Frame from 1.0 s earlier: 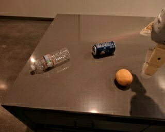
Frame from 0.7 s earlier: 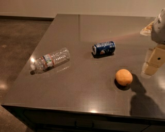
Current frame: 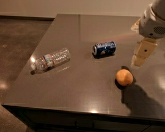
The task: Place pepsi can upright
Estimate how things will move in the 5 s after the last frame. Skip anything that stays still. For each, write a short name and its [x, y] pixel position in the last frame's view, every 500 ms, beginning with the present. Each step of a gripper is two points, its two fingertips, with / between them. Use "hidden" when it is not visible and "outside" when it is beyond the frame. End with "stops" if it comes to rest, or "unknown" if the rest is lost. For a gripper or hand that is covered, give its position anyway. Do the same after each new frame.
blue pepsi can: [104, 48] [104, 48] [104, 48] [104, 48] [104, 48] [104, 48] [104, 48] [104, 48] [104, 48] [104, 44] [104, 40]
robot gripper: [134, 67]/[132, 29] [125, 60]/[121, 27] [120, 55]/[115, 28] [116, 55]/[110, 30] [112, 56]/[105, 32] [108, 57]/[101, 35] [106, 60]/[98, 38] [102, 59]/[95, 40] [100, 56]/[96, 44] [100, 51]/[96, 39] [99, 45]/[96, 35]

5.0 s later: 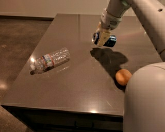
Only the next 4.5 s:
blue pepsi can: [104, 40] [103, 38] [102, 37] [100, 39] [99, 39] [99, 39] [99, 39] [99, 39] [99, 40] [100, 40]
robot gripper: [99, 45]/[96, 35] [97, 42]/[94, 33] [94, 38]/[92, 31] [92, 38]/[92, 31] [93, 37]/[93, 30] [93, 37]/[94, 30] [93, 36]/[94, 30] [94, 36]/[95, 30] [94, 37]/[95, 30] [93, 42]/[102, 28]

